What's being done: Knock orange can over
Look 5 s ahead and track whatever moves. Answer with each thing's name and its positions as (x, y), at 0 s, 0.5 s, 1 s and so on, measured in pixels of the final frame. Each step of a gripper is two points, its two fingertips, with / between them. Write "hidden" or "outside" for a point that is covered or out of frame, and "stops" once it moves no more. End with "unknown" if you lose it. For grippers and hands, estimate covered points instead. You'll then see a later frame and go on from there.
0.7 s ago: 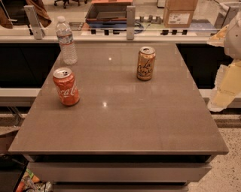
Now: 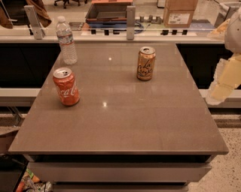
orange La Croix can: (146, 64) (146, 64) (146, 64) (146, 64) (146, 64) (146, 64) (146, 64) (146, 64) (146, 64) (145, 64) (141, 66)
robot gripper: (210, 101)/(208, 36) (201, 94)/(202, 37) (191, 86)/(196, 39) (183, 80)/(191, 40) (176, 78)/(185, 40) (167, 76)/(178, 41) (156, 77)/(168, 44) (148, 79)/(161, 48) (141, 78)/(153, 49) (136, 76)/(146, 51) (132, 69)/(137, 57)

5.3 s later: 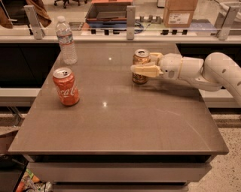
orange La Croix can: (141, 66) (141, 65) (141, 63) (143, 60) (147, 61) (149, 64) (149, 69) (149, 69) (149, 69) (150, 70) (149, 72)
robot gripper: (132, 69)/(137, 57) (132, 67)/(136, 56) (132, 65)/(136, 54) (134, 64)/(137, 52) (138, 66)/(140, 53) (139, 71)/(142, 57) (139, 76)/(142, 61) (139, 77)/(143, 62) (139, 77)/(143, 62) (139, 78)/(143, 63) (139, 81)/(144, 61)

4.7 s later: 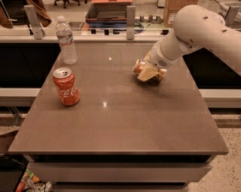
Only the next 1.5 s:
orange La Croix can: (150, 71) (149, 73) (148, 75) (148, 76)
robot gripper: (139, 78)/(143, 63) (139, 83)/(144, 59) (139, 87)/(145, 56) (139, 90)/(146, 54)

